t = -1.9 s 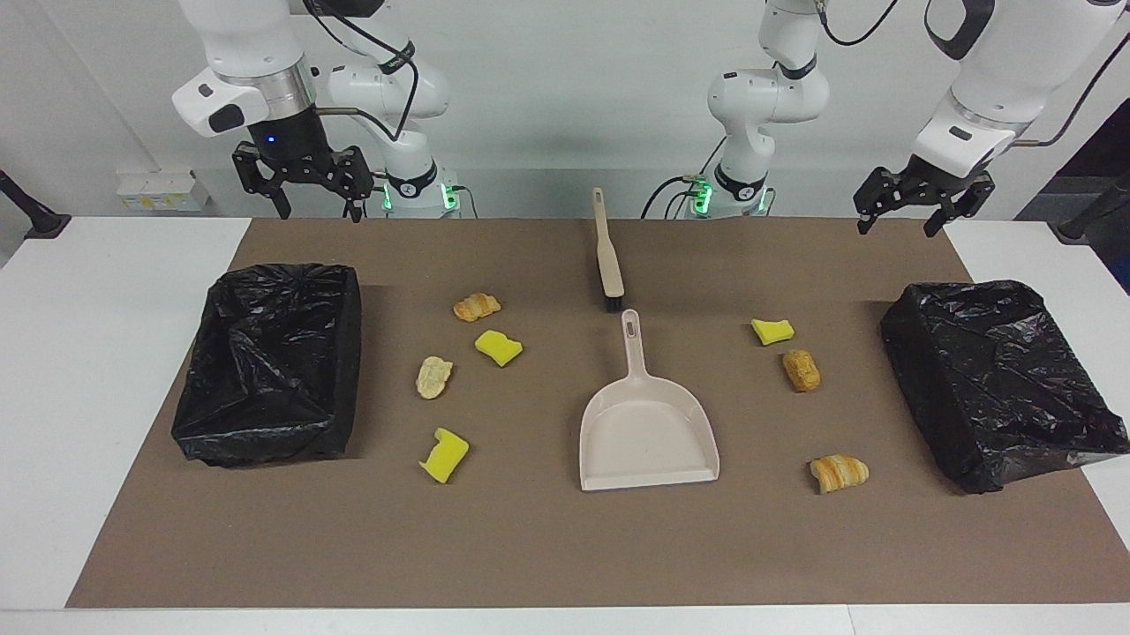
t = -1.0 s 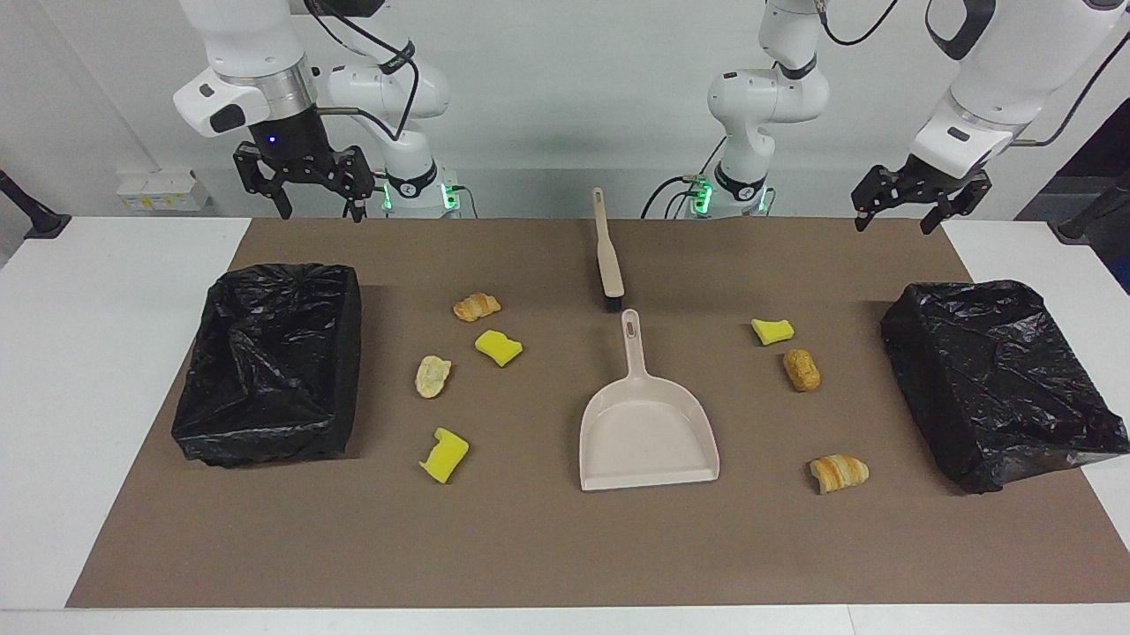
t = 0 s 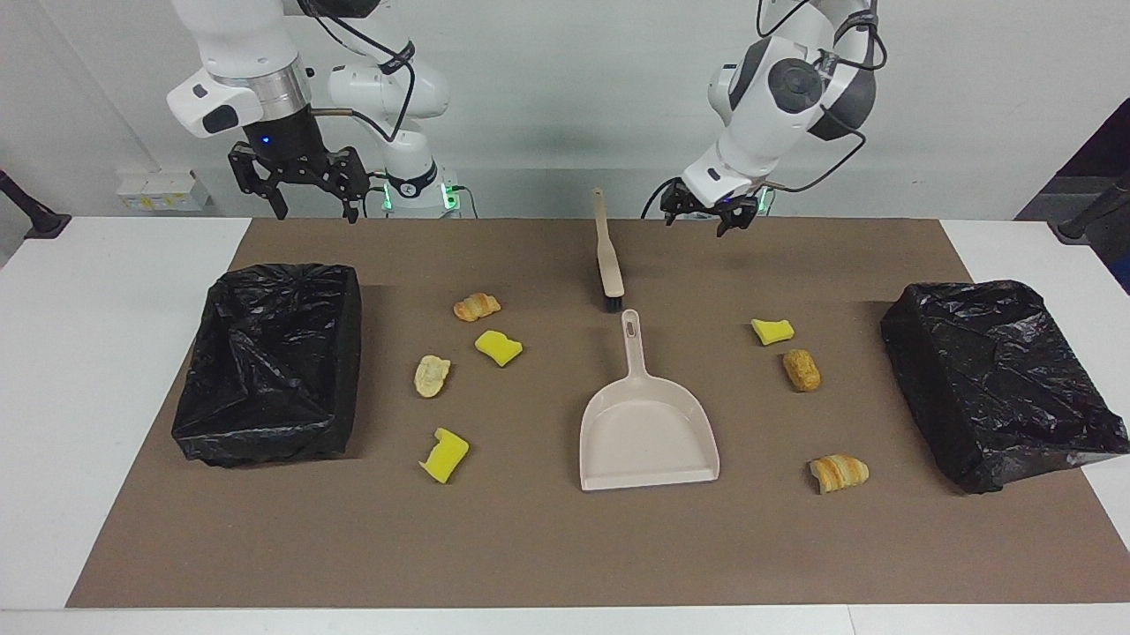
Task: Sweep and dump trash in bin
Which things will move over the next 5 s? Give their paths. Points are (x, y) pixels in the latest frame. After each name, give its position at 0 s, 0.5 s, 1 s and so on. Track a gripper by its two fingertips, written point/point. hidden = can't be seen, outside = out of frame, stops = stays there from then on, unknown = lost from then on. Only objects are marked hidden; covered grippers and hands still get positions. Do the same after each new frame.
beige hand brush: (607, 254) (607, 254) (607, 254) (604, 256) (609, 259) (678, 251) (764, 293) (869, 356) (886, 422) (848, 404) (831, 394)
striped croissant: (839, 473) (839, 473) (839, 473) (839, 473) (839, 473) (839, 473) (839, 473) (839, 473) (839, 473) (820, 452) (802, 433)
robot's left gripper: (671, 223)/(717, 234) (603, 228)/(645, 236) (583, 221)/(622, 226) (593, 226)/(605, 228) (614, 224)/(626, 225) (663, 212)/(676, 211) (745, 247)/(760, 246) (841, 300)/(858, 300) (880, 368)/(896, 371) (864, 372)/(880, 378) (841, 333)/(856, 340)
robot's right gripper: (286, 216)/(351, 219) (286, 216)/(352, 219) (286, 216)/(352, 219) (286, 216)/(352, 219) (286, 216)/(351, 219) (284, 216)/(350, 220) (290, 216)/(355, 219) (290, 216)/(356, 219) (335, 252)/(400, 253) (497, 324)/(553, 323) (583, 351)/(634, 349)

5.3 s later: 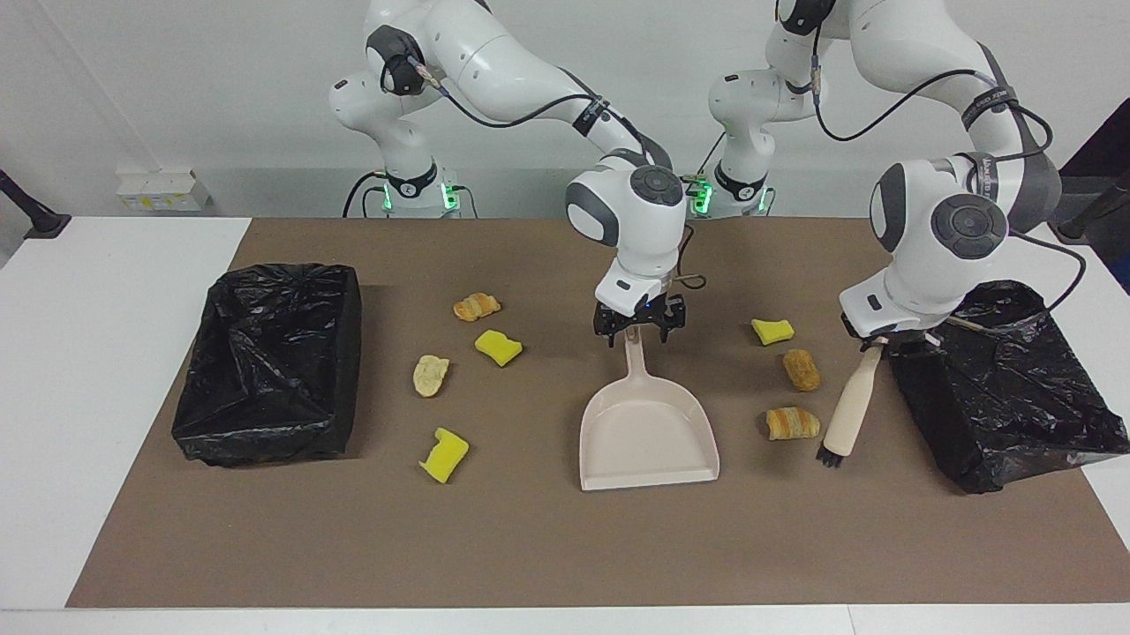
beige hand brush: (851, 402) (855, 422) (831, 408) (811, 384) (825, 349) (841, 320) (800, 299) (745, 313) (685, 324) (660, 325) (674, 320)
beige dustpan: (648, 420) (648, 420) (653, 414) (652, 399) (631, 360) (624, 357) stops
striped croissant: (793, 423) (793, 423) (781, 412) (762, 394) (733, 369) (733, 369) (733, 369) (714, 376) (662, 383) (627, 383) (626, 383)
brown bread roll: (802, 369) (802, 369) (799, 365) (791, 356) (773, 333) (773, 333) (771, 334) (735, 346) (674, 357) (644, 363) (649, 367)
yellow sponge piece: (772, 330) (772, 330) (772, 330) (767, 326) (750, 314) (750, 314) (748, 314) (713, 313) (680, 323) hidden hidden
robot's left gripper: (866, 348)/(883, 354) (872, 375)/(887, 382) (846, 362)/(859, 371) (814, 324)/(824, 334) (856, 308)/(870, 315) (828, 279)/(843, 279) (778, 265)/(790, 262) (717, 283)/(728, 279) (666, 297)/(677, 295) (625, 287)/(637, 287) (663, 288)/(674, 284)
robot's right gripper: (612, 345)/(660, 341) (622, 350)/(648, 347) (616, 342)/(633, 339) (592, 307)/(604, 298) (561, 314)/(570, 302) (559, 330)/(563, 316) (554, 342)/(553, 328) stops

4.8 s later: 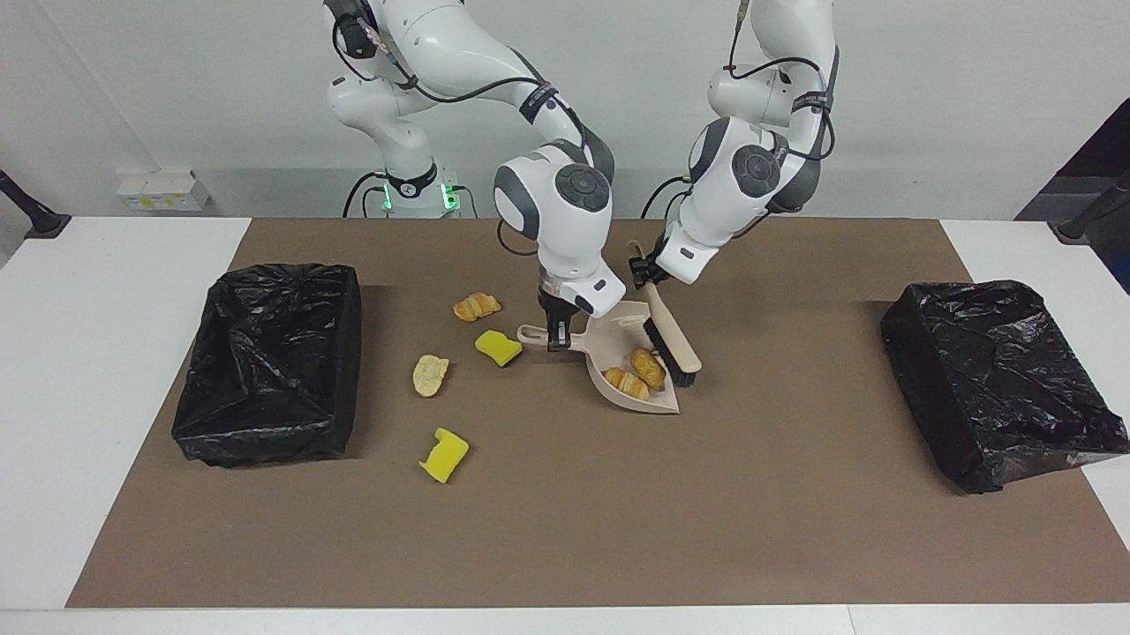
beige hand brush: (667, 323) (681, 318) (667, 315) (677, 316) (713, 316) (731, 311) (657, 274) (638, 267) stops
beige dustpan: (618, 355) (617, 355) (614, 355) (596, 353) (528, 332) (447, 312) (306, 307) (233, 321) (243, 311) (238, 303) (227, 292)
striped croissant: (627, 383) (626, 383) (623, 384) (605, 382) (537, 363) (457, 344) (303, 339) (235, 354) (286, 359) (297, 360) (297, 361)
brown bread roll: (648, 367) (650, 368) (648, 371) (629, 369) (564, 347) (489, 326) (340, 321) (275, 340) (318, 348) (327, 349) (327, 349)
yellow sponge piece: hidden (667, 337) (647, 342) (627, 340) (564, 314) (491, 289) (352, 286) (286, 305) (296, 299) (293, 297) (302, 316)
robot's left gripper: (638, 287)/(649, 285) (674, 285)/(685, 281) (621, 281)/(632, 280) (662, 284)/(674, 282) (714, 282)/(726, 279) (704, 277)/(716, 274) (640, 241)/(652, 240) (621, 237)/(632, 237) (633, 248)/(672, 243) (706, 270)/(750, 264) (809, 266)/(862, 261)
robot's right gripper: (553, 351)/(552, 336) (553, 351)/(552, 336) (551, 351)/(550, 337) (542, 354)/(541, 340) (499, 345)/(499, 331) (364, 310)/(366, 294) (207, 297)/(214, 282) (134, 286)/(144, 270) (164, 269)/(172, 255) (160, 257)/(168, 242) (162, 241)/(168, 225)

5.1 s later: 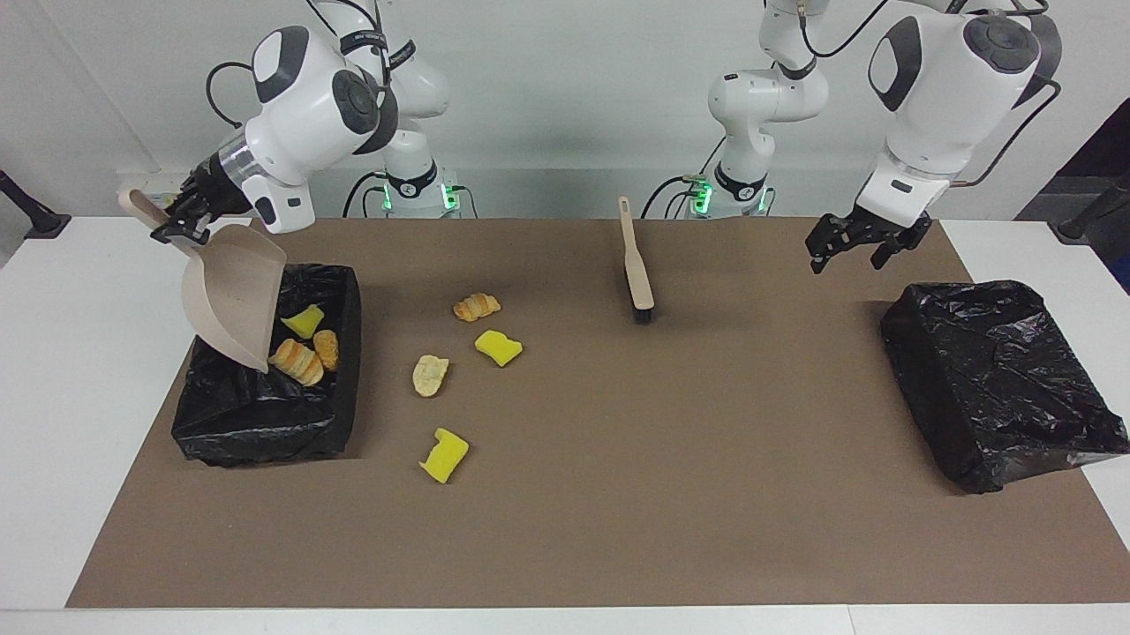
beige dustpan: (224, 289) (273, 286) (402, 322) (541, 378) (630, 408) (655, 414) stops
robot's left gripper: (818, 269)/(873, 264) (828, 284)/(884, 280) (857, 284)/(913, 280) (879, 280)/(939, 280) (889, 280)/(948, 278) (888, 280)/(948, 278) (888, 280)/(948, 278) (890, 273)/(950, 271) (897, 249)/(958, 247) (784, 296)/(843, 303) (651, 353)/(702, 359)
robot's right gripper: (158, 237)/(164, 221) (164, 204)/(174, 190) (330, 241)/(345, 231) (500, 291)/(519, 287) (614, 324)/(632, 323) (640, 342)/(657, 342) (623, 346)/(664, 344) (504, 361)/(564, 366) (338, 303)/(403, 315) (291, 212)/(359, 220) (306, 196)/(371, 203)

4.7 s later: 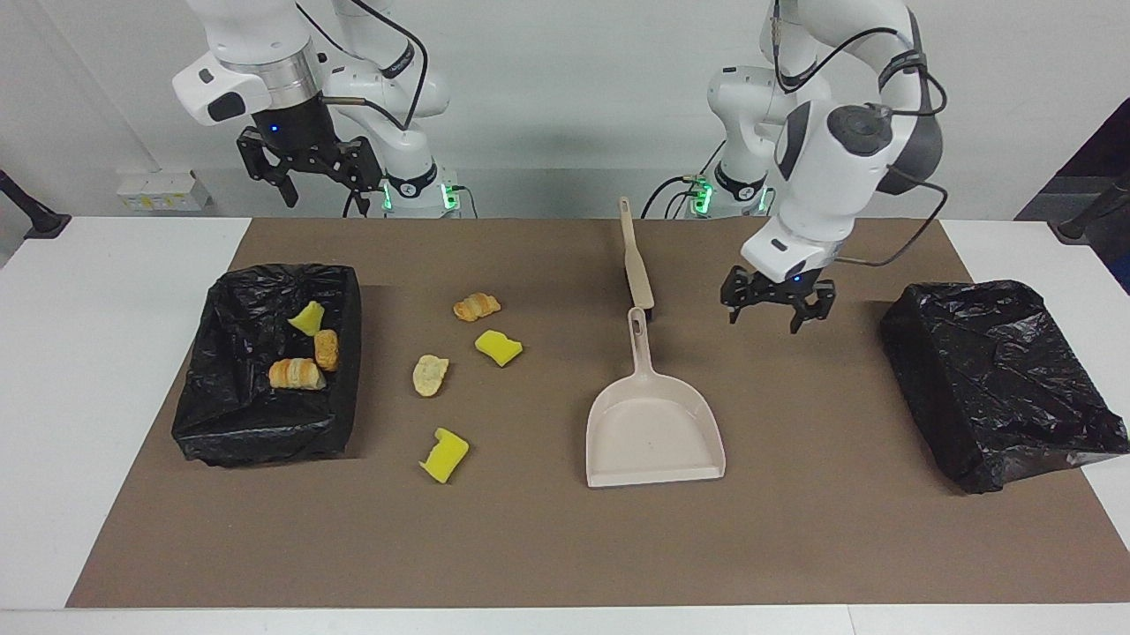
beige dustpan: (653, 418) (653, 418) (654, 418) (650, 417) (642, 423) (686, 445) (763, 447) (793, 414) (775, 388) (759, 383) (757, 383)
robot's left gripper: (738, 319)/(794, 328) (623, 357)/(672, 361) (605, 351)/(647, 353) (616, 346)/(647, 346) (631, 347)/(647, 350) (694, 362)/(711, 366) (819, 368)/(838, 378) (881, 362)/(892, 377) (853, 364)/(859, 379) (835, 361)/(840, 376) (835, 361)/(840, 375)
robot's right gripper: (295, 203)/(362, 211) (310, 191)/(374, 198) (307, 193)/(371, 200) (297, 194)/(360, 202) (298, 194)/(361, 202) (299, 194)/(362, 201) (302, 194)/(366, 201) (339, 191)/(403, 194) (491, 179)/(548, 178) (593, 197)/(641, 197) (616, 212)/(657, 213)

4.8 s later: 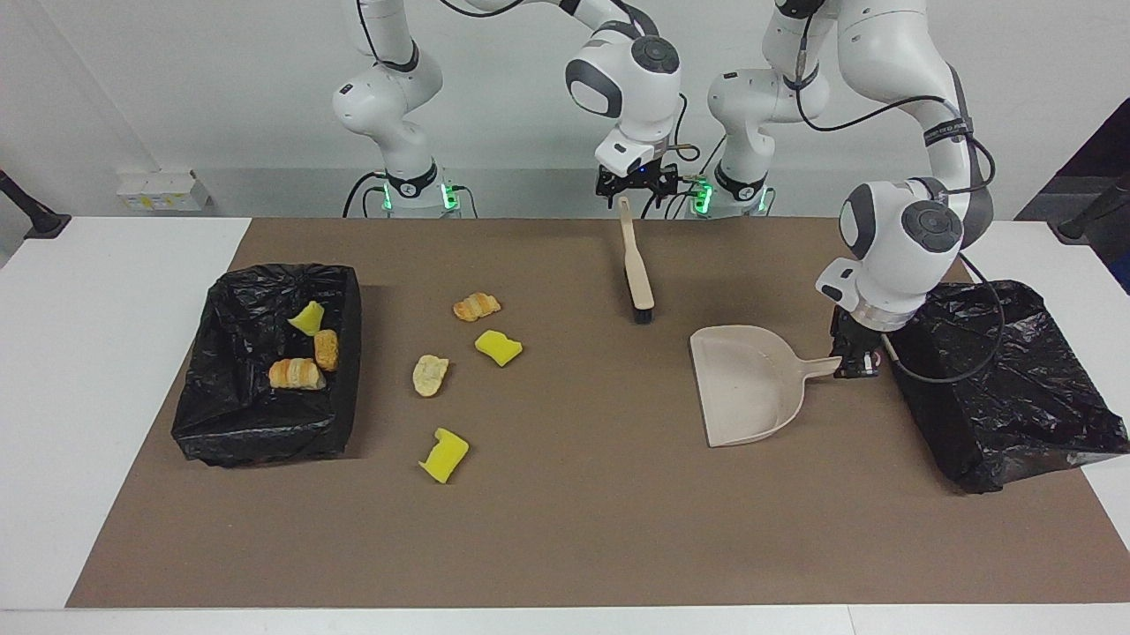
beige hand brush: (636, 265) (636, 265) (634, 265) (629, 266) (617, 265) (575, 262) (522, 267) (462, 306) (390, 337) (439, 337) (517, 334)
beige dustpan: (757, 383) (757, 383) (757, 383) (756, 383) (734, 386) (686, 384) (656, 373) (651, 370) (646, 365) stops
yellow sponge piece: (498, 347) (498, 347) (498, 347) (498, 347) (498, 347) (498, 347) (498, 347) (498, 347) (498, 347) (521, 344) (556, 340)
pale bread piece: (433, 376) (433, 376) (433, 376) (433, 376) (433, 376) (433, 376) (433, 376) (433, 376) (433, 376) (475, 373) (540, 368)
robot's left gripper: (835, 361)/(840, 376) (834, 361)/(840, 375) (834, 360)/(839, 375) (834, 361)/(840, 376) (809, 361)/(814, 376) (757, 357)/(763, 371) (728, 341)/(734, 354) (719, 337)/(725, 350) (715, 334)/(721, 347) stops
robot's right gripper: (612, 206)/(656, 206) (607, 218)/(647, 219) (609, 224)/(642, 225) (623, 227)/(634, 227) (620, 227)/(632, 227) (571, 213)/(584, 213) (519, 214)/(532, 216) (456, 257)/(469, 257) (379, 287)/(393, 286) (421, 284)/(435, 284) (515, 282)/(527, 282)

